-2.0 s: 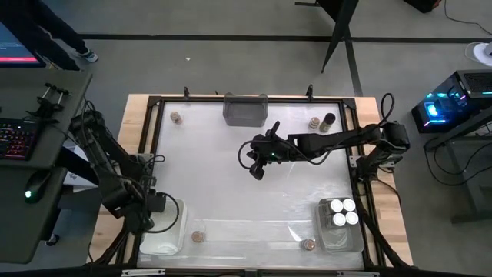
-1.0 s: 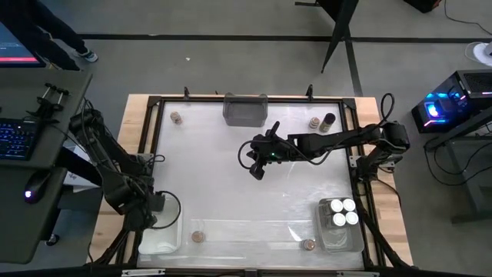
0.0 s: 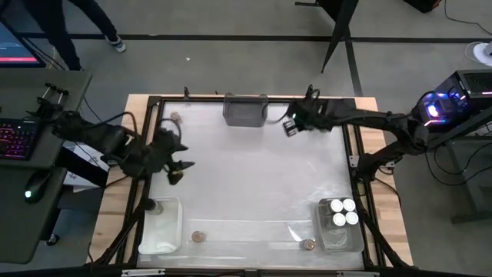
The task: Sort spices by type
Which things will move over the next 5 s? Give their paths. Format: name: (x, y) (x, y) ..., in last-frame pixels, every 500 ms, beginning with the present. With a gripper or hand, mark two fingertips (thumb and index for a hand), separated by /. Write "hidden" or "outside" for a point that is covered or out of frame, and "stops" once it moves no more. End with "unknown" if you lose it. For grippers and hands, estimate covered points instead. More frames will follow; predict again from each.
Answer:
small cork-topped spice jar: hidden hidden (314, 123) (314, 123) hidden (314, 123) (313, 124) (312, 126) (310, 133) stops
robot's left gripper: (188, 149)/(194, 162) (197, 145)/(204, 158) (197, 141)/(204, 154) (197, 141)/(204, 154) (197, 140)/(205, 153) (199, 142)/(205, 155) (206, 130)/(214, 141) stops
robot's right gripper: (298, 122)/(301, 120) (314, 109)/(328, 108) (332, 116)/(333, 116) (326, 134)/(326, 134) (323, 125)/(323, 125) (327, 112)/(336, 116) (327, 115)/(339, 119) (324, 114)/(336, 119) (320, 117)/(332, 122) stops

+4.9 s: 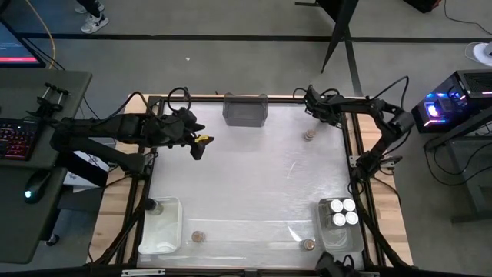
black-capped bottle of green spice: hidden hidden (268, 145) (262, 167) (261, 174) (260, 177) (260, 180) (258, 181) (245, 175) (237, 165) (241, 152)
robot's left gripper: (205, 127)/(214, 137) (209, 128)/(213, 143) (231, 145)/(229, 162) (251, 157)/(246, 172) (258, 161)/(254, 176) (265, 171)/(258, 184) (266, 173)/(260, 185) (265, 177)/(261, 185) (240, 162)/(238, 170) (234, 155)/(235, 165) (239, 146)/(241, 156)
robot's right gripper: (322, 115)/(330, 119) (306, 108)/(315, 108) (269, 157)/(274, 153) (265, 185)/(268, 179) (266, 187)/(269, 181) (266, 188)/(268, 182) (266, 192)/(267, 185) (265, 192)/(266, 185) (263, 181)/(266, 173) (255, 158)/(257, 155) (255, 147)/(255, 148)

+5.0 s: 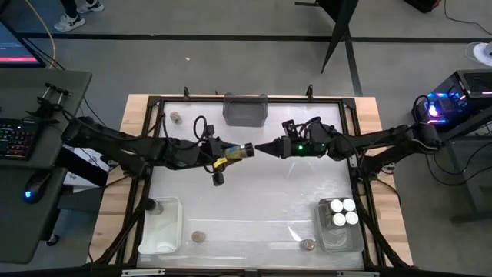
black-capped bottle of green spice: (241, 152) (245, 151) (249, 154) (243, 137) (244, 143) (245, 150) (234, 133) (221, 112) (232, 114) (237, 116) (241, 113)
robot's left gripper: (239, 146)/(241, 156) (246, 145)/(247, 155) (250, 148)/(251, 158) (242, 133)/(246, 141) (239, 140)/(242, 148) (247, 148)/(249, 156) (245, 135)/(248, 143) (223, 107)/(222, 111) (239, 114)/(236, 117) (237, 105)/(235, 109) (245, 115)/(243, 120)
robot's right gripper: (255, 147)/(255, 148) (254, 147)/(254, 148) (250, 153)/(251, 154) (250, 147)/(250, 147) (250, 144)/(250, 144) (250, 148)/(251, 149) (250, 147)/(250, 147) (255, 132)/(253, 126) (241, 118)/(244, 109) (236, 122)/(240, 113) (239, 113)/(242, 105)

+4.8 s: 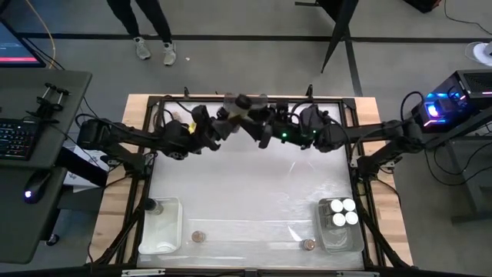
black-capped bottle of green spice: (238, 114) (245, 112) (251, 111) (261, 130) (261, 173) (255, 193) (254, 197) (253, 197) (253, 197) (252, 197) (240, 193)
robot's left gripper: (243, 111)/(241, 115) (246, 114)/(245, 120) (248, 117)/(247, 123) (245, 133)/(245, 148) (238, 149)/(236, 166) (239, 173)/(233, 187) (245, 182)/(237, 194) (249, 188)/(240, 199) (250, 188)/(241, 198) (251, 190)/(244, 199) (246, 186)/(242, 193)
robot's right gripper: (237, 120)/(241, 111) (237, 114)/(241, 106) (239, 110)/(242, 105) (259, 117)/(262, 110) (249, 178)/(251, 170) (248, 195)/(247, 186) (245, 201)/(245, 193) (246, 202)/(246, 194) (244, 201)/(243, 193) (244, 201)/(243, 193) (242, 199)/(243, 188)

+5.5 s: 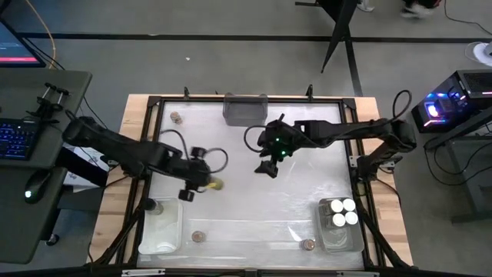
black-capped bottle of green spice: (211, 182) hidden hidden hidden hidden (164, 206) stops
robot's left gripper: (210, 174)/(207, 183) (174, 184)/(176, 193) (159, 199)/(161, 208) (160, 200)/(161, 209) (160, 197)/(162, 212) (172, 191)/(174, 206) (195, 228)/(187, 241) (205, 233)/(199, 247) (197, 232)/(196, 246) stops
robot's right gripper: (255, 172)/(260, 158) (258, 163)/(264, 147) (258, 160)/(266, 145) (257, 160)/(265, 145) (257, 160)/(266, 145) (257, 161)/(265, 147) (264, 163)/(272, 148) stops

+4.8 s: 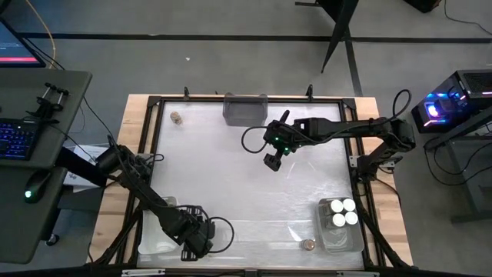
human hand on the left: outside outside outside (208, 256)/(201, 247) (214, 249)/(207, 239) (215, 249)/(209, 239) (215, 246)/(208, 235) (208, 252)/(197, 242) outside outside outside
robot's left gripper: (198, 230)/(197, 244) (201, 231)/(200, 239) (220, 159)/(221, 167) (230, 94)/(232, 100) (233, 98)/(234, 104) (233, 103)/(233, 110) (234, 98)/(234, 108) (225, 83)/(229, 94) (179, 107)/(188, 115) (170, 112)/(180, 117) (171, 118)/(182, 122)
robot's right gripper: (264, 161)/(272, 146) (265, 160)/(273, 144) (270, 148)/(280, 134) (270, 138)/(284, 130) (265, 146)/(280, 139) (265, 147)/(280, 139) (264, 147)/(280, 139) (263, 146)/(278, 138) (262, 146)/(276, 136) stops

